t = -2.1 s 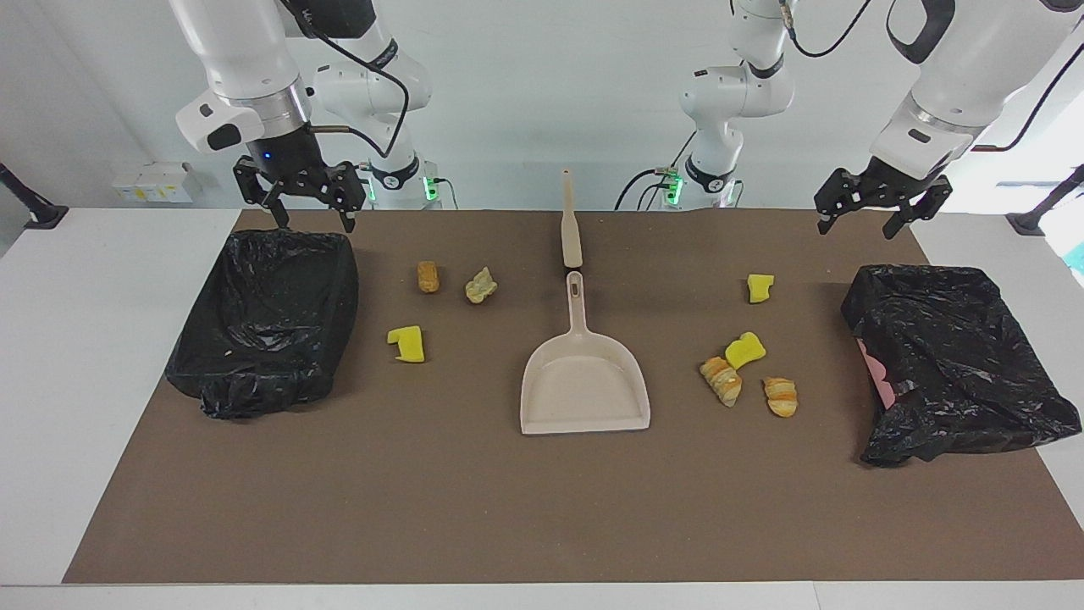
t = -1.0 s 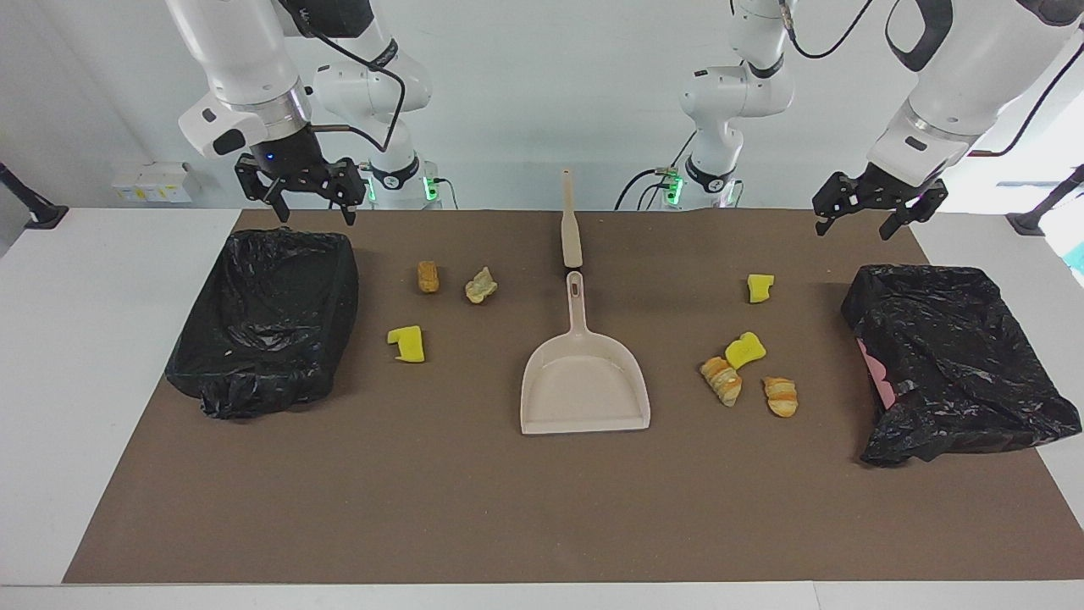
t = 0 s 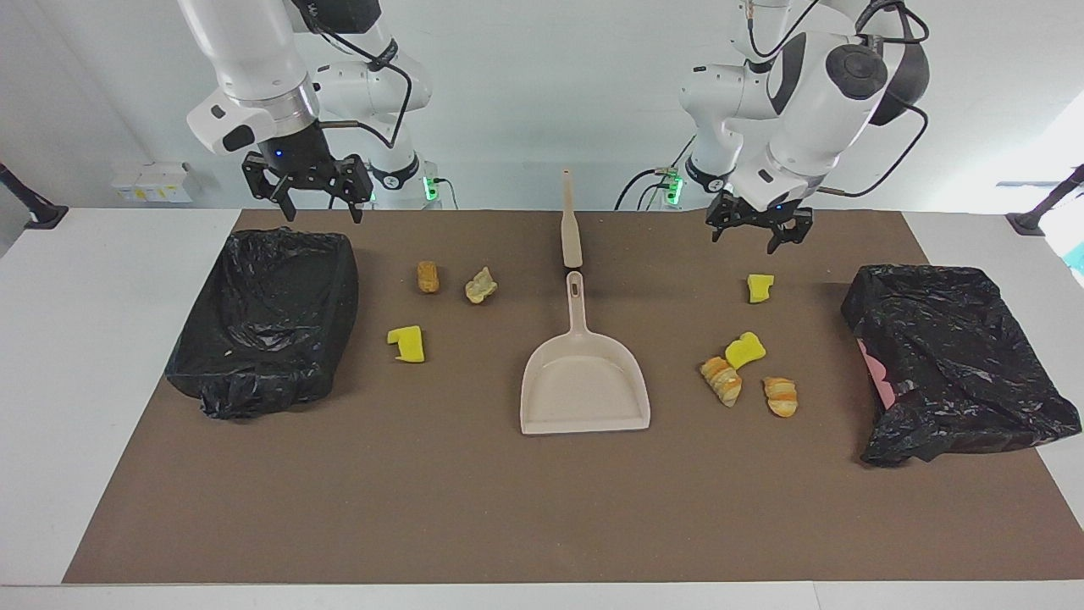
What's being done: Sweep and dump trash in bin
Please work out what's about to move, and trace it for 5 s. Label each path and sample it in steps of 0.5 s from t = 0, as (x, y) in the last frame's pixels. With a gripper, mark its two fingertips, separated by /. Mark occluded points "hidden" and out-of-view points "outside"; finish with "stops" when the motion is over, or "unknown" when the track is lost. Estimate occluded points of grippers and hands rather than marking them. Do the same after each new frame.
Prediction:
beige dustpan: (584, 374) (584, 374) (584, 374) (584, 374) (584, 374) (584, 374) (593, 374) (591, 376) (576, 379) (564, 373) (555, 367)
beige hand brush: (571, 229) (571, 229) (571, 229) (571, 229) hidden hidden hidden (624, 256) (676, 272) (717, 267) (751, 260)
robot's left gripper: (719, 240)/(770, 250) (642, 234)/(688, 243) (575, 223)/(616, 227) (549, 207)/(587, 212) (553, 207)/(577, 210) (564, 206)/(574, 207) (577, 203)/(587, 203) (612, 229)/(623, 228) (657, 245)/(668, 242) (713, 234)/(723, 228) (743, 225)/(752, 218)
robot's right gripper: (294, 217)/(356, 219) (322, 229)/(384, 228) (426, 278)/(483, 275) (513, 295)/(563, 290) (554, 306)/(600, 301) (557, 313)/(596, 309) (565, 315)/(580, 312) (548, 318)/(563, 313) (515, 334)/(526, 324) (481, 355)/(486, 340) (486, 363)/(488, 349)

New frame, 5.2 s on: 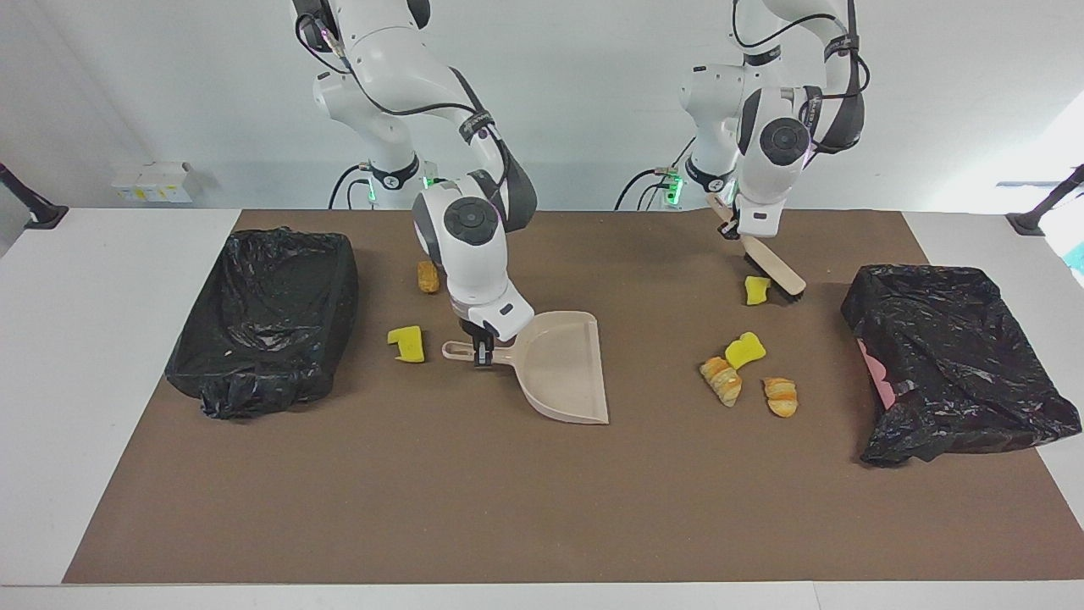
beige hand brush: (764, 258) (740, 292) (735, 323) (787, 332) (803, 360) (773, 374) (710, 372) (631, 349) (654, 324) (689, 303) (729, 298)
small yellow sponge piece: (757, 290) (723, 319) (696, 337) stops
yellow and green sponge piece: (745, 349) (738, 357) (715, 380) (708, 385) (708, 385) (705, 385) (658, 378) (554, 351) (540, 350) stops
long striped bread piece: (722, 380) (714, 388) (693, 410) (689, 413) (689, 413) (689, 413) (653, 407) (579, 388) (559, 384) (547, 381) (547, 381)
short striped bread piece: (781, 396) (781, 396) (781, 396) (781, 396) (781, 396) (750, 400) (688, 395) (611, 374) (579, 359) (556, 347) (556, 347)
robot's left gripper: (734, 237)/(744, 231) (713, 270)/(723, 266) (703, 290)/(714, 288) (765, 296)/(777, 295) (794, 333)/(806, 332) (757, 338)/(769, 338) (709, 341)/(721, 342) (629, 316)/(641, 319) (595, 295)/(607, 296) (678, 266)/(690, 264) (710, 271)/(721, 267)

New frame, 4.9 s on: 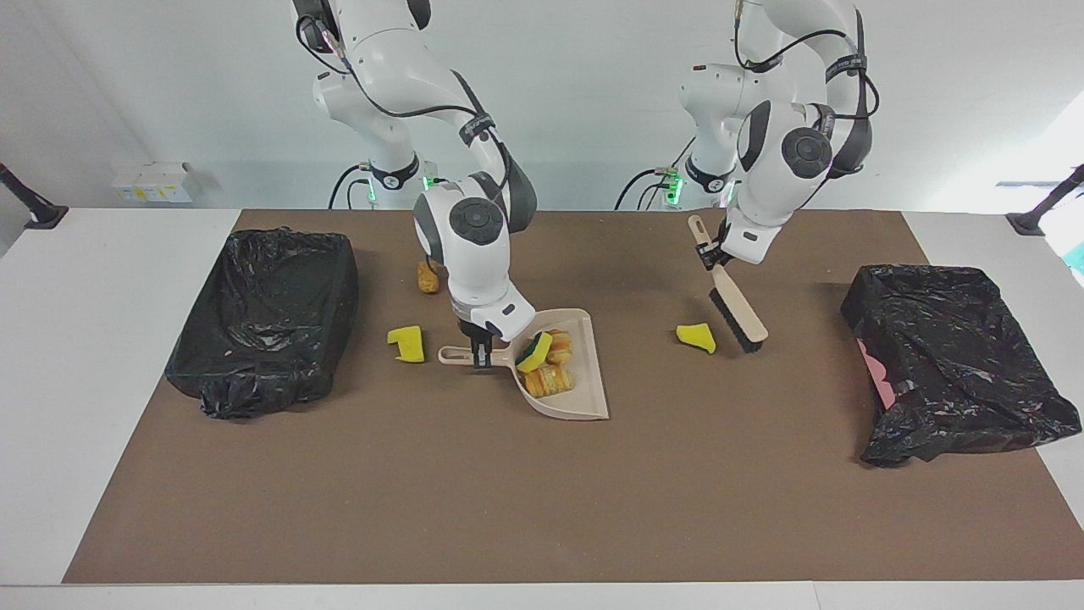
beige dustpan: (552, 363) (552, 363) (552, 363) (552, 363) (552, 363) (552, 363) (552, 363) (549, 365) (533, 374) (462, 354) (365, 316)
beige hand brush: (732, 297) (703, 305) (635, 307) (594, 301) (581, 298) (566, 293) (572, 279) (583, 272) (601, 271) stops
small yellow sponge piece: (696, 337) (679, 338) (635, 339) hidden (575, 341) (561, 338) (569, 330) (572, 327) (559, 335) (496, 314) (410, 276)
yellow and green sponge piece: (534, 351) (534, 351) (534, 351) (534, 351) (531, 350) (530, 349) (530, 349) (527, 350) (513, 357) (446, 336) (353, 296)
long striped bread piece: (547, 381) (547, 381) (547, 381) (547, 381) (547, 381) (547, 381) (547, 381) (545, 382) (529, 391) (458, 371) (360, 335)
short striped bread piece: (556, 347) (556, 347) (556, 347) (556, 347) (552, 346) (548, 345) (548, 344) (547, 345) (533, 353) (469, 333) (380, 296)
robot's left gripper: (709, 268)/(720, 265) (685, 278)/(695, 275) (612, 279)/(623, 279) (579, 272)/(591, 272) (576, 275)/(587, 275) (547, 263)/(559, 264) (561, 247)/(573, 247) (570, 239)/(582, 239) (583, 242)/(595, 241) (594, 239)/(604, 237) (582, 241)/(596, 239)
robot's right gripper: (482, 369)/(482, 354) (482, 369)/(482, 354) (482, 369)/(481, 354) (482, 369)/(482, 354) (482, 369)/(481, 355) (482, 369)/(481, 355) (482, 369)/(481, 355) (479, 370)/(479, 356) (468, 374)/(468, 359) (405, 367)/(408, 352) (281, 312)/(287, 296)

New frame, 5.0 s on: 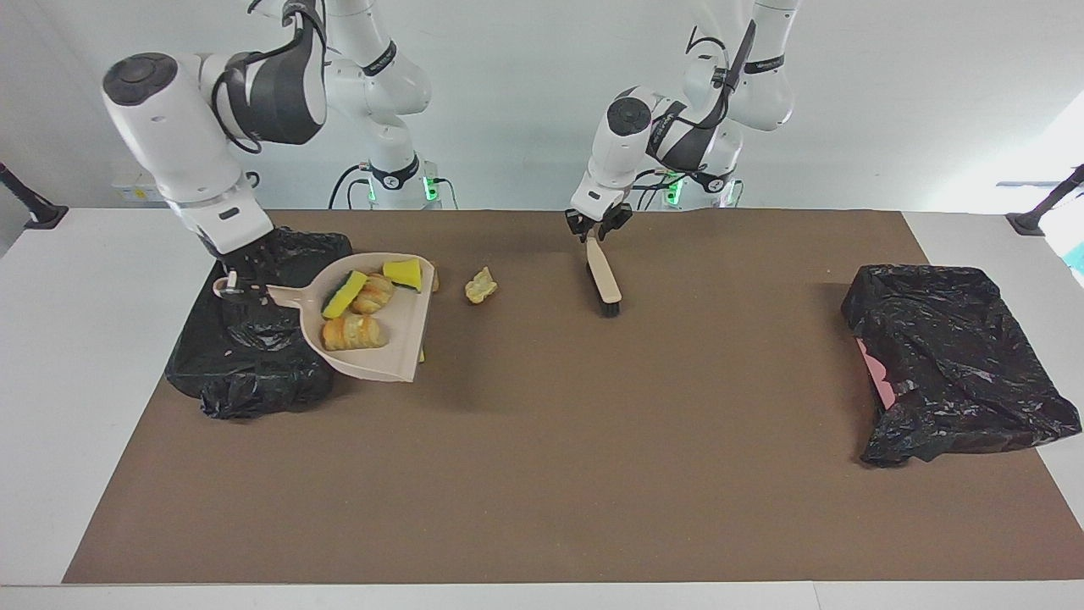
beige dustpan: (357, 313) (283, 291) (234, 276) (223, 278) (214, 281) (213, 276) (223, 274) (244, 278) (351, 314) (477, 365) (552, 396)
small yellow sponge piece: (403, 273) (331, 253) (282, 241) (271, 246) (284, 267) stops
yellow and green sponge piece: (345, 293) (271, 271) (223, 256) (211, 259) (220, 267) (269, 297) (292, 318) (295, 329) stops
long striped bread piece: (352, 332) (278, 308) (230, 292) (219, 294) (234, 305) (274, 338) (287, 354) stops
short striped bread piece: (373, 293) (300, 272) (250, 258) (238, 261) (246, 268) (292, 285) (312, 292) stops
robot's left gripper: (581, 241)/(598, 239) (605, 266)/(643, 258) (662, 308)/(703, 301) (738, 304)/(785, 302) (798, 277)/(852, 279) (822, 248)/(880, 248) (827, 247)/(884, 247) (823, 244)/(879, 244) stops
robot's right gripper: (271, 308)/(277, 292) (191, 282)/(197, 268) (145, 267)/(151, 253) (131, 262)/(137, 248) (123, 262)/(127, 246) (134, 249)/(137, 232) (122, 234)/(125, 217) (158, 242)/(160, 226) (267, 273)/(275, 261) (402, 312)/(415, 302) (507, 322)/(524, 316)

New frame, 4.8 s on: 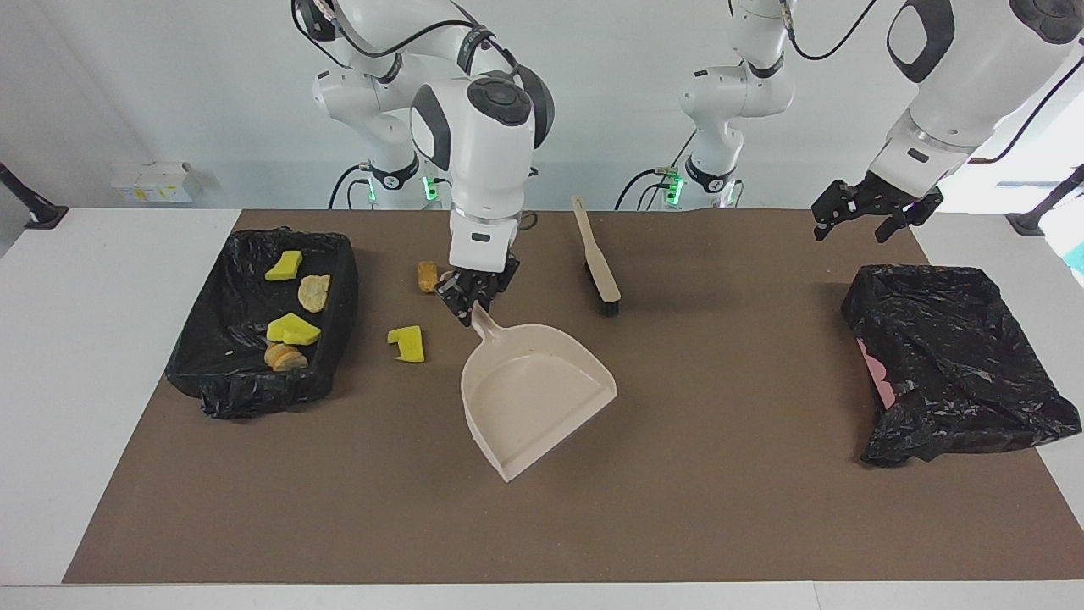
beige dustpan: (530, 391) (574, 401) (610, 398) (623, 397) (621, 398) (620, 398) (620, 398) (620, 398) (620, 398) (621, 398) (655, 405)
robot's left gripper: (822, 236)/(879, 237) (822, 236)/(879, 237) (822, 236)/(879, 237) (822, 236)/(878, 237) (817, 238)/(874, 239) (792, 265)/(848, 267) (716, 315)/(769, 315) (634, 342)/(683, 342) (599, 337)/(644, 337) (603, 329)/(623, 329) (632, 331)/(648, 331)
robot's right gripper: (463, 322)/(478, 314) (539, 326)/(556, 323) (594, 330)/(610, 329) (604, 333)/(620, 332) (598, 333)/(624, 332) (598, 305)/(638, 302) (571, 230)/(619, 225) (556, 206)/(596, 198) (568, 220)/(597, 211) (570, 226)/(592, 220) (578, 223)/(588, 219)

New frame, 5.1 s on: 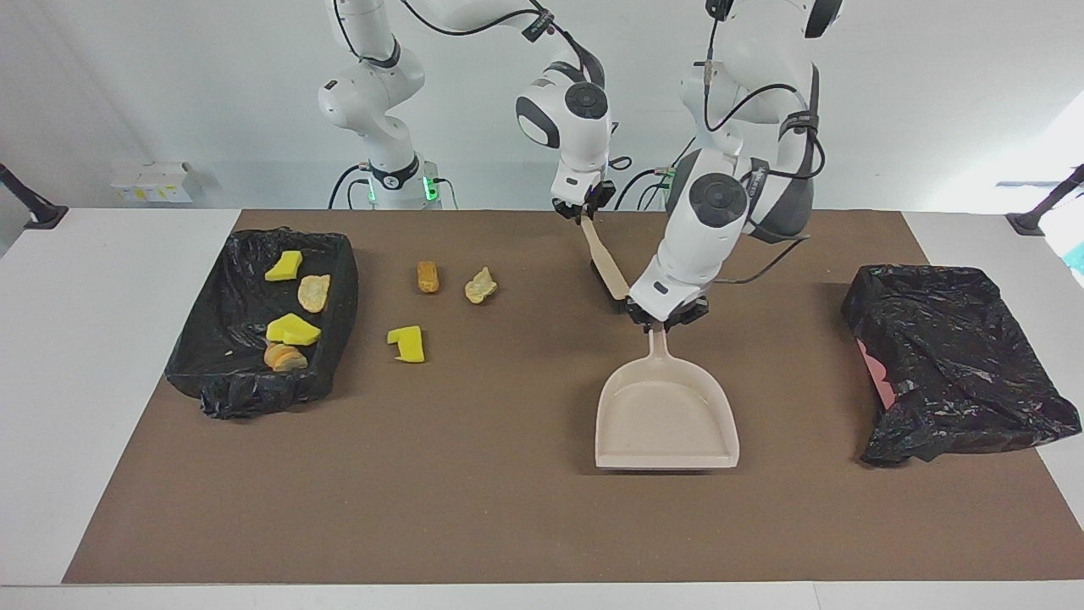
beige dustpan: (664, 407) (745, 392) (757, 370) (748, 345) (690, 328) (640, 305) (613, 295) (592, 292) (583, 295) (602, 320) (627, 325)
beige hand brush: (605, 261) (583, 248) (488, 247) (411, 255) (400, 253) (430, 258) (472, 261) (525, 264) (555, 255) (513, 289) (449, 315)
orange-brown nugget: (429, 276) (429, 276) (429, 276) (429, 276) (430, 276) (445, 277) (489, 279) (546, 281) (568, 292) (580, 312) (603, 315)
pale yellow food scrap: (481, 286) (481, 286) (481, 286) (481, 286) (481, 286) (481, 286) (509, 287) (563, 290) (578, 293) (600, 317) (623, 322)
robot's left gripper: (650, 330)/(666, 330) (736, 307)/(753, 310) (790, 294)/(807, 302) (810, 284)/(823, 296) (760, 295)/(767, 308) (707, 281)/(710, 293) (670, 266)/(674, 277) (655, 262)/(659, 273) (645, 272)/(649, 283) (667, 293)/(672, 304) (706, 295)/(713, 307)
robot's right gripper: (579, 222)/(589, 219) (558, 204)/(570, 201) (476, 191)/(488, 192) (417, 203)/(429, 207) (409, 199)/(420, 203) (439, 206)/(451, 209) (472, 209)/(483, 211) (525, 211)/(536, 211) (547, 200)/(559, 199) (496, 236)/(509, 234) (407, 264)/(420, 264)

